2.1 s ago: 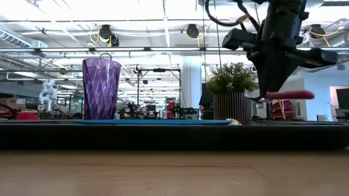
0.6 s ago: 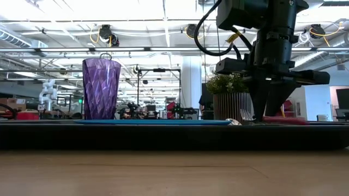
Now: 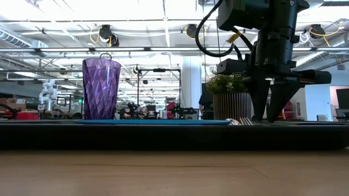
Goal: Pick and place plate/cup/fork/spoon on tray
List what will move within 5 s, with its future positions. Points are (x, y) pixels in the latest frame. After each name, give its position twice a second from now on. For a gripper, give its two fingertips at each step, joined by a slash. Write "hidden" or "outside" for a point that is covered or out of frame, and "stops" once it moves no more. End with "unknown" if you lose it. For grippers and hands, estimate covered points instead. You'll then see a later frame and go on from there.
robot's right gripper: (261, 121)/(271, 122) (230, 113)/(239, 116) (235, 118)/(244, 121) (239, 121)/(248, 124) (238, 120)/(248, 123) (240, 122)/(250, 125) (240, 129)/(249, 132) (235, 127)/(244, 131) (233, 126)/(242, 130) (231, 113)/(240, 117) (243, 87)/(248, 89)

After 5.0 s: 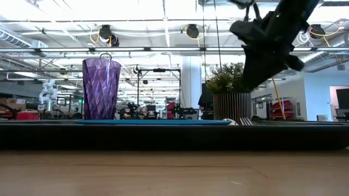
robot's left gripper: outside outside outside outside (83, 14)/(82, 11) (86, 36)/(84, 33) (86, 46)/(84, 44) (82, 42)/(80, 40) stops
robot's right gripper: (243, 87)/(248, 89) (223, 24)/(223, 28) (251, 3)/(248, 8) (271, 36)/(268, 40) (279, 60)/(276, 65) (280, 64)/(276, 69) (282, 66)/(278, 71) (278, 51)/(273, 56) (277, 45)/(272, 50) (271, 40)/(266, 44) (276, 45)/(271, 49)

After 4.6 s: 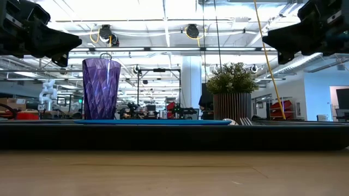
robot's left gripper: (82, 42)/(79, 39) (81, 44)/(79, 41) (82, 44)/(79, 41) (82, 45)/(79, 42) (82, 45)/(79, 42) (81, 44)/(79, 42) (78, 43)/(75, 39) (69, 51)/(65, 47) (67, 68)/(63, 64) (57, 84)/(53, 80) (43, 96)/(38, 91)
robot's right gripper: (269, 44)/(265, 48) (278, 46)/(274, 51) (281, 49)/(276, 53) (282, 51)/(277, 56) (282, 50)/(277, 55) (281, 49)/(276, 55) (280, 59)/(276, 65) (282, 62)/(277, 68) (287, 46)/(281, 53) (290, 42)/(284, 49) (279, 52)/(273, 59)

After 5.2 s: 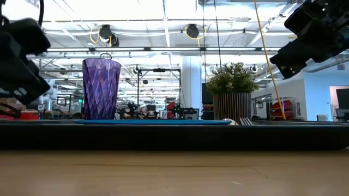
fork with red handle: (256, 127) (256, 127) (255, 127) (255, 127) (255, 127) (254, 127) (253, 127) (252, 127) (250, 126) stops
metal spoon: (236, 126) (236, 126) (235, 126) (234, 126) (234, 126) (234, 126) (233, 126) (232, 125) (230, 125) stops
robot's left gripper: (38, 83)/(32, 78) (21, 123)/(16, 121) (33, 130)/(30, 128) (34, 129)/(31, 127) (39, 127)/(37, 125) (40, 126)/(38, 124) (41, 126)/(38, 124) (48, 126)/(46, 124) (51, 122)/(48, 121) (43, 101)/(40, 100) outside
robot's right gripper: (278, 53)/(271, 60) (278, 53)/(271, 59) (276, 59)/(271, 65) (289, 87)/(285, 93) (304, 110)/(298, 115) (299, 114)/(292, 119) (299, 123)/(293, 127) (296, 128)/(291, 131) (298, 131)/(293, 133) (301, 134)/(296, 137) (304, 133)/(299, 135)

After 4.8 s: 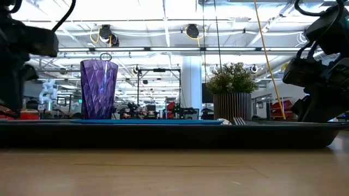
black tray: (167, 134) (167, 134) (167, 134) (167, 134) (167, 134) (170, 134) (174, 134) stops
blue plate: (147, 122) (147, 122) (147, 122) (147, 122) (147, 122) (152, 122) (159, 122) stops
metal spoon: (229, 125) (229, 125) (229, 125) (229, 125) (229, 125) (232, 125) (237, 125) stops
robot's left gripper: (20, 107)/(17, 105) outside (6, 111)/(2, 111) outside (14, 133)/(10, 133) (35, 129)/(32, 130) (42, 127)/(40, 128) (38, 120)/(35, 120) (58, 84)/(56, 83) (68, 45)/(65, 43) (64, 37)/(60, 34)
robot's right gripper: (302, 134)/(297, 136) (306, 126)/(301, 129) (312, 119)/(307, 122) (312, 109)/(307, 114) (311, 108)/(307, 113) (311, 108)/(307, 113) (314, 112)/(309, 116) (309, 85)/(302, 92) (305, 75)/(299, 82) (303, 80)/(298, 86) (301, 81)/(295, 86)

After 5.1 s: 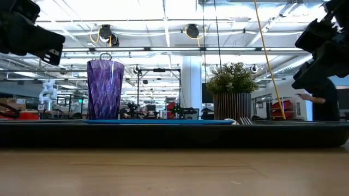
robot's left gripper: (65, 39)/(63, 38) (74, 50)/(74, 49) (81, 43)/(81, 43) (85, 33)/(85, 33) (84, 35)/(84, 35) (84, 34)/(84, 34) (85, 35)/(85, 35) (85, 35)/(85, 35) (86, 35)/(85, 34) (85, 42)/(84, 41) (85, 42)/(84, 41)
robot's right gripper: (301, 81)/(295, 86) (300, 65)/(294, 71) (289, 58)/(289, 58) (286, 49)/(286, 49) (283, 33)/(283, 33) (282, 30)/(282, 30) (282, 38)/(282, 38) (282, 44)/(282, 44) stops

